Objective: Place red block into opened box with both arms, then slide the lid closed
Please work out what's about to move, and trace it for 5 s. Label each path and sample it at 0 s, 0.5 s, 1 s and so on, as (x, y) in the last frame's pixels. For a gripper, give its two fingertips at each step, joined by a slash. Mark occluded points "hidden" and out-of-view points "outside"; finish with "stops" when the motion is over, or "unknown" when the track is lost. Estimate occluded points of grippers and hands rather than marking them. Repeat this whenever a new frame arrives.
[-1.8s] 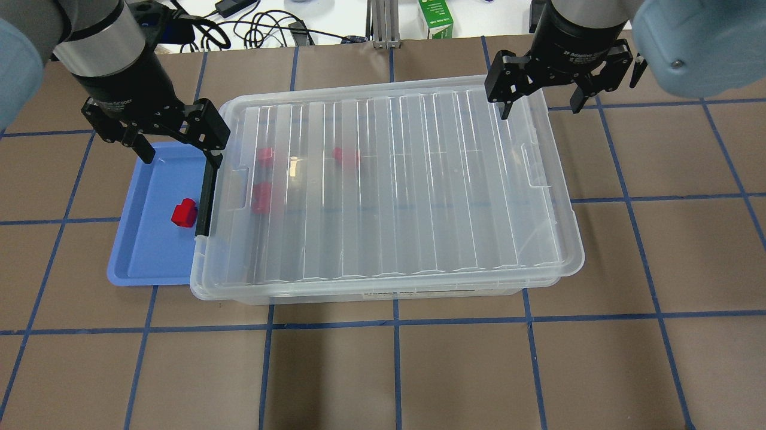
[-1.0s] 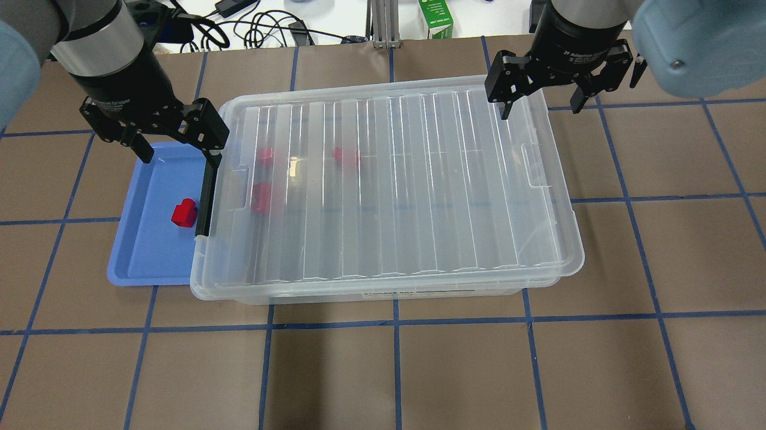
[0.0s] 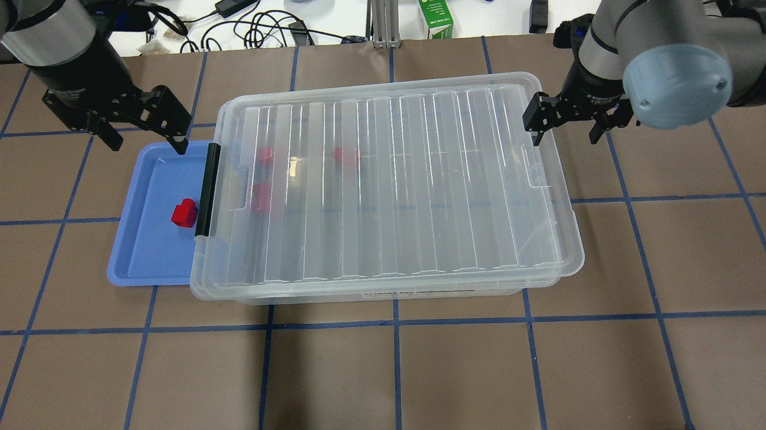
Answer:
red block: (184, 213) (184, 213) (184, 213) (184, 213) (184, 213) (184, 213) (184, 213) (184, 213) (183, 214) (159, 185) (139, 156)
clear ribbed plastic lid: (384, 183) (390, 183) (397, 183) (416, 182) (429, 181) (458, 180) (487, 179) (500, 179) (505, 179) (509, 179) (512, 179)
robot's left gripper: (123, 146)/(183, 149) (77, 155)/(135, 152) (104, 177)/(153, 176) (125, 190)/(170, 190) (141, 197)/(182, 199) (151, 204)/(189, 207) (157, 211)/(195, 214) (163, 218)/(199, 220) (174, 221)/(193, 222) (168, 208)/(182, 209) (127, 162)/(143, 163)
robot's right gripper: (538, 138)/(591, 137) (536, 149)/(586, 147) (553, 149)/(603, 146) (571, 147)/(621, 143) (598, 145)/(648, 140) (624, 145)/(673, 139) (646, 146)/(696, 141) (658, 147)/(709, 143) (663, 146)/(715, 143) (670, 147)/(722, 144) (672, 142)/(724, 140)

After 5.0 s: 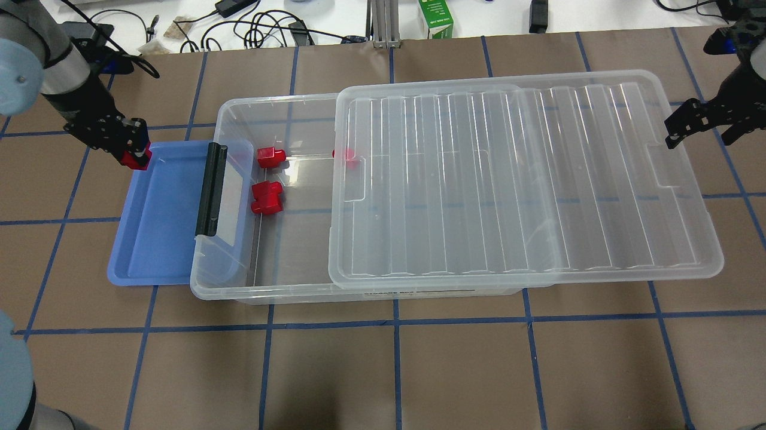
red block: (136, 156) (178, 151) (220, 146) (250, 173) (274, 205) (285, 213) (295, 217) stops
robot's left gripper: (130, 164)/(146, 165) (127, 137)/(146, 135) (205, 145)/(225, 142) (254, 185)/(273, 182) (271, 213)/(288, 211) (282, 221)/(298, 219) (291, 225)/(306, 223) (291, 228)/(307, 225) (264, 212)/(306, 208) (225, 167)/(275, 163) (207, 145)/(265, 140)
robot's right gripper: (672, 143)/(724, 141) (687, 115)/(744, 112) (719, 100)/outside (670, 96)/(738, 94) (565, 98)/(632, 100) (534, 103)/(598, 105) stops

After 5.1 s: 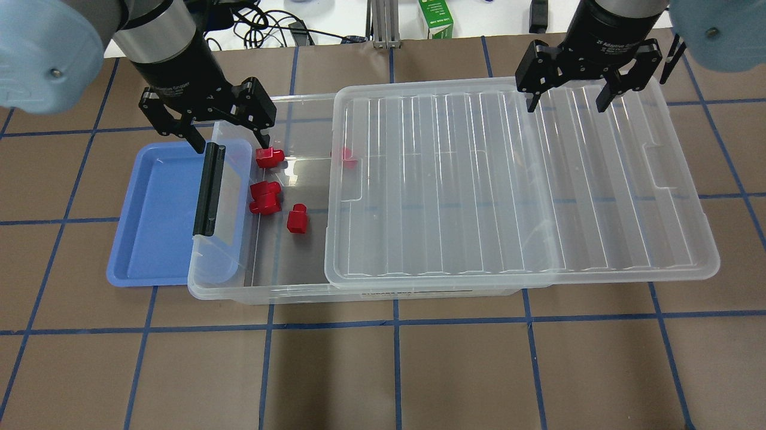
clear ribbed plastic lid: (509, 179) (509, 179) (509, 179) (509, 179) (509, 179) (509, 179) (506, 179) (499, 180) (478, 180) (432, 181) (393, 183)
robot's left gripper: (205, 149)/(264, 144) (189, 162)/(250, 159) (167, 170)/(230, 166) (161, 173)/(223, 170) stops
robot's right gripper: (533, 106)/(596, 107) (532, 106)/(596, 107) (589, 98)/(653, 93) (708, 108)/outside (708, 147)/(763, 140) (695, 164)/(747, 158) (690, 166)/(741, 160) (677, 167)/(727, 163) (648, 166)/(697, 163) (602, 161)/(652, 159) (567, 158)/(617, 156)

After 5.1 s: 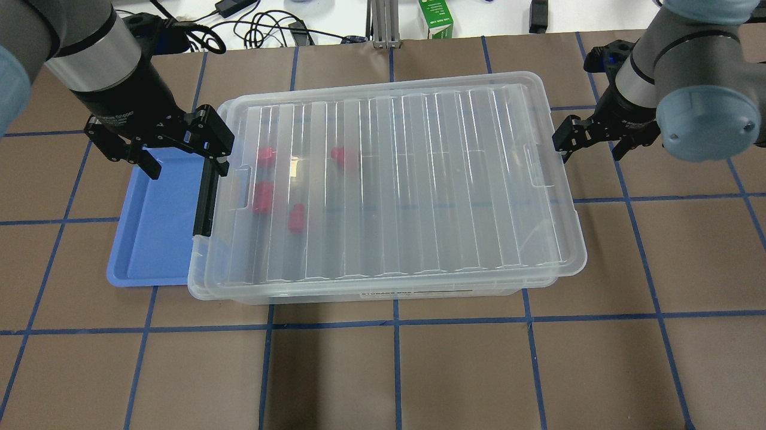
robot's right gripper: (563, 157)/(613, 156) (559, 156)/(608, 154) (572, 131)/(624, 128) (600, 113)/(663, 110) (569, 120)/(637, 121) (530, 128)/(597, 128) stops

